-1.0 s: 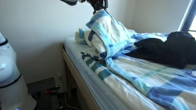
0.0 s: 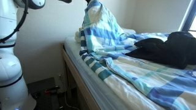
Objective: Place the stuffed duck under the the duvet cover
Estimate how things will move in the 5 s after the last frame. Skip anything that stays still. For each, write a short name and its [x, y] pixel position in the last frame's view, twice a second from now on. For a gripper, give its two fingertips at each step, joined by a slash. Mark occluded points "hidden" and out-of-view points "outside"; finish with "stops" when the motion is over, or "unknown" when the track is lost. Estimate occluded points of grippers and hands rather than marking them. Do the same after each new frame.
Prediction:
blue and white checked duvet: [134, 60] [133, 59] [132, 59] [131, 58] [131, 58] [130, 59] [131, 60] [131, 62] [133, 64] stops
gripper: [100, 4]/[99, 5] [96, 0]/[95, 2] [92, 1]/[92, 2] [90, 4]/[89, 5] [89, 6]/[88, 7] [85, 8]/[84, 8] [82, 14]/[81, 14] [80, 20]/[79, 20] [79, 28]/[79, 28] [80, 33]/[77, 33] [78, 29]/[71, 30]

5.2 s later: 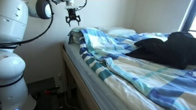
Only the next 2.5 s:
gripper: [79, 26]/[71, 27] [82, 19]/[75, 21] [87, 13]/[80, 17] [89, 11]/[82, 15] stops

